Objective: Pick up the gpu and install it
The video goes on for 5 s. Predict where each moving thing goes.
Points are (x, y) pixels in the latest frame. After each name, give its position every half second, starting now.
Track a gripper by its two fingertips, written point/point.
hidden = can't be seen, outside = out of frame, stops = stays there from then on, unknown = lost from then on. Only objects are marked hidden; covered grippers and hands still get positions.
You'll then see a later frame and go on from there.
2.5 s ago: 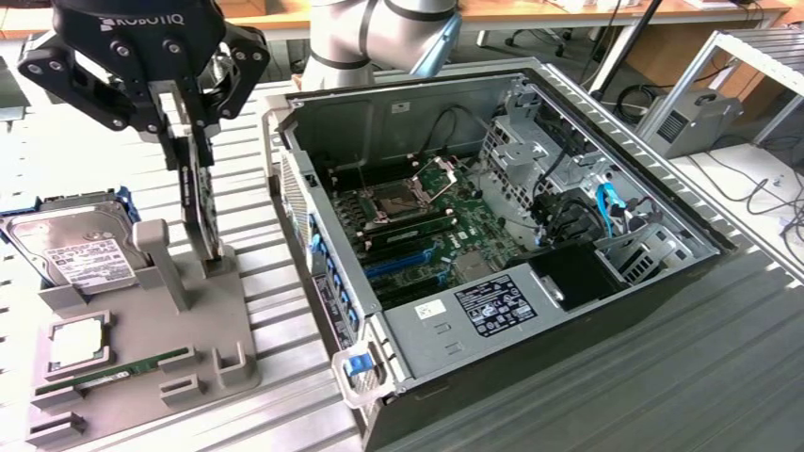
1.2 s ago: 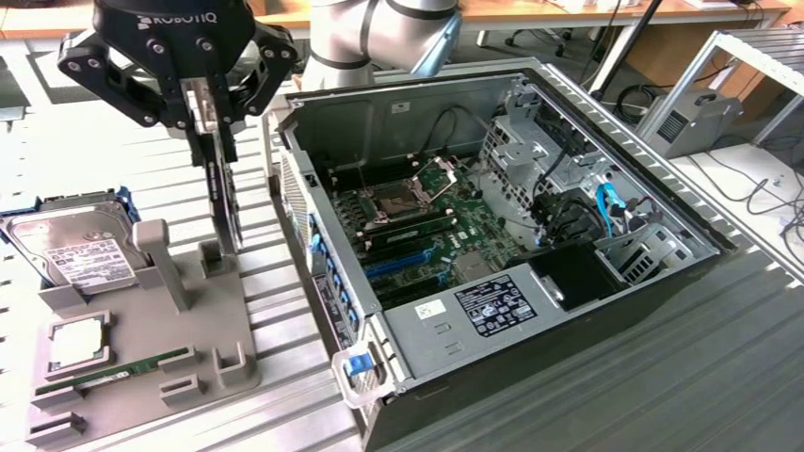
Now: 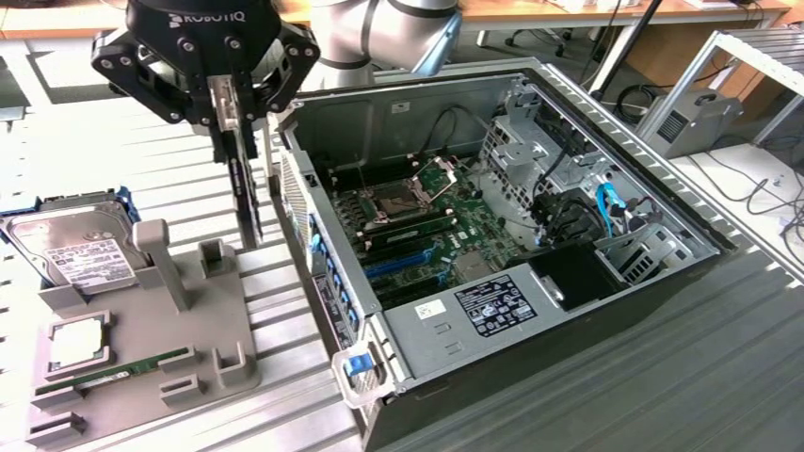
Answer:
graphics card: (240, 181) (247, 179) (255, 177) (263, 176) (269, 174) (275, 174) (281, 173) (288, 171) (294, 170) (299, 169) (305, 168)
gripper: (247, 152)/(226, 155) (254, 151)/(233, 154) (260, 150)/(239, 152) (268, 149)/(247, 151) (273, 148)/(253, 150) (279, 147)/(259, 149) (285, 146)/(265, 148) (291, 145)/(271, 147) (298, 144)/(278, 146) (303, 143)/(284, 145) (309, 142)/(290, 144)

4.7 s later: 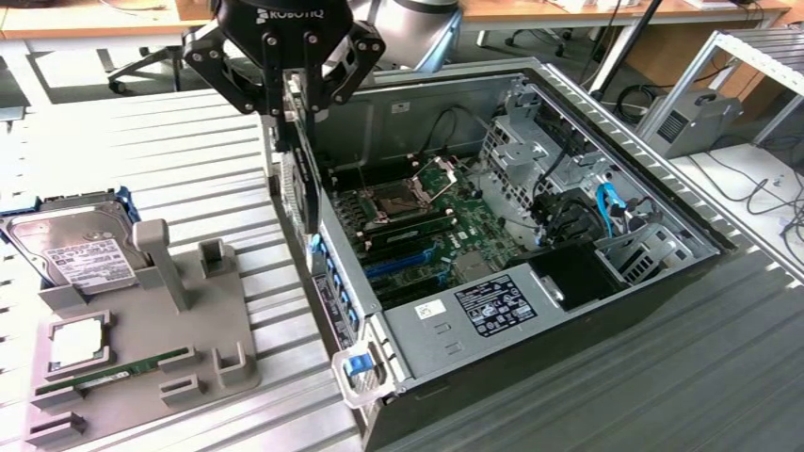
graphics card: (301, 168) (308, 167) (314, 167) (320, 166) (326, 165) (331, 164) (336, 163) (341, 162) (344, 162) (348, 161) (354, 161)
gripper: (306, 142)/(286, 145) (311, 141)/(292, 144) (317, 140)/(298, 143) (323, 139)/(304, 142) (329, 138)/(310, 141) (335, 137)/(317, 140) (339, 137)/(321, 139) (343, 136)/(324, 138) (345, 136)/(327, 138) (348, 135)/(330, 137) (354, 134)/(336, 137)

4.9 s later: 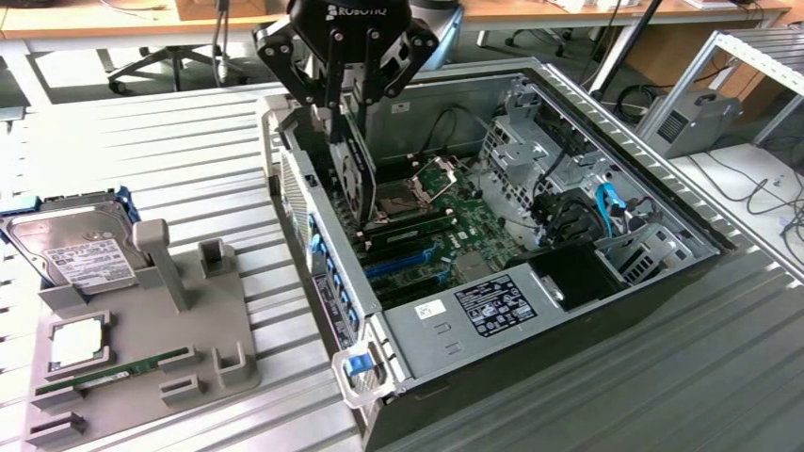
graphics card: (353, 161) (359, 160) (366, 159) (371, 158) (375, 157) (380, 156) (384, 156) (387, 156) (391, 155) (395, 154) (398, 153)
gripper: (352, 134)/(335, 137) (358, 134)/(341, 136) (364, 132)/(347, 135) (370, 132)/(353, 134) (374, 131)/(356, 133) (378, 130)/(361, 132) (384, 130)/(367, 132) (387, 130)/(370, 133) (390, 131)/(374, 133) (395, 131)/(378, 133) (398, 131)/(382, 133)

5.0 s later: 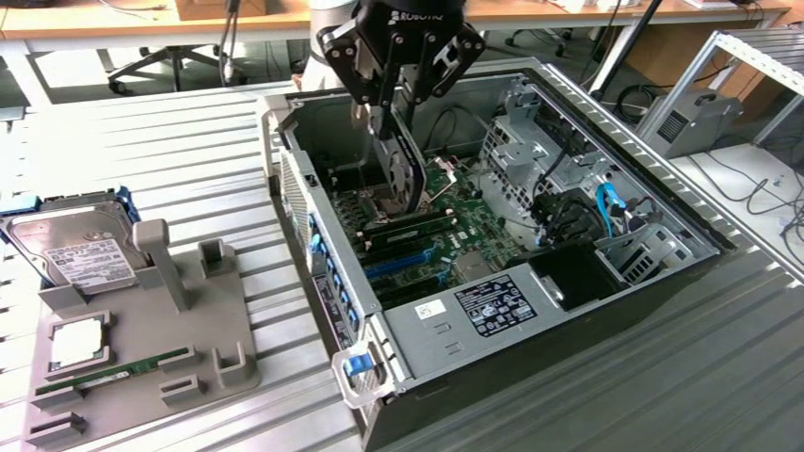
graphics card: (398, 153) (402, 154) (406, 155) (410, 155) (413, 154) (417, 153) (421, 153) (425, 152) (429, 152) (432, 152) (435, 151)
gripper: (398, 131)/(382, 133) (402, 131)/(386, 133) (405, 132)/(389, 134) (409, 131)/(393, 134) (412, 131)/(397, 133) (416, 131)/(400, 133) (419, 131)/(403, 133) (423, 131)/(408, 132) (427, 130)/(411, 132) (430, 129)/(415, 131) (433, 129)/(418, 131)

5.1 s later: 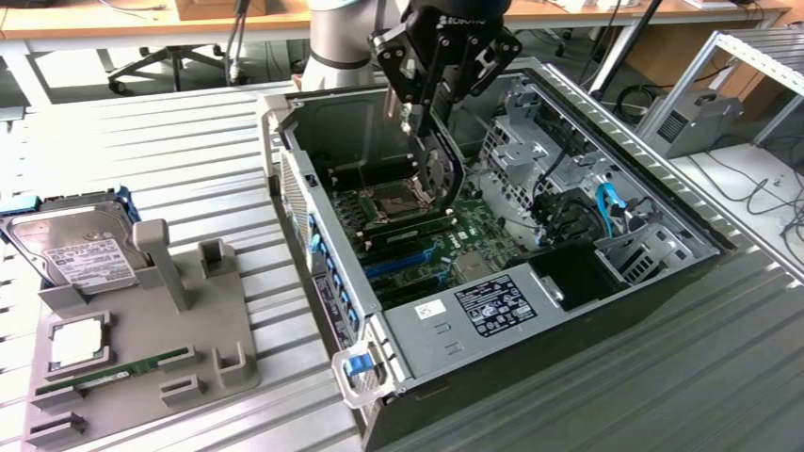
graphics card: (436, 151) (440, 150) (445, 148) (450, 146) (455, 145) (460, 144) (463, 144) (468, 144) (472, 143) (476, 143) (479, 145)
gripper: (434, 129)/(419, 131) (438, 127)/(423, 129) (442, 126)/(427, 128) (448, 124)/(433, 126) (452, 125)/(438, 126) (457, 124)/(443, 126) (462, 124)/(448, 125) (466, 123)/(453, 125) (471, 123)/(457, 124) (477, 123)/(463, 125) (477, 127)/(464, 129)

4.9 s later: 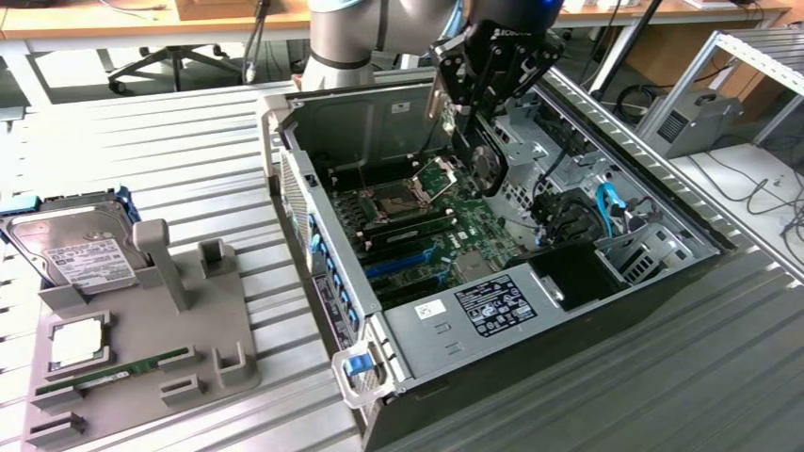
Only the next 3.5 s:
gripper: (477, 127)/(464, 128) (478, 129)/(465, 131) (479, 131)/(466, 133) (481, 133)/(468, 135) (482, 134)/(469, 136) (484, 136)/(472, 138) (487, 136)/(475, 138) (492, 134)/(480, 136)

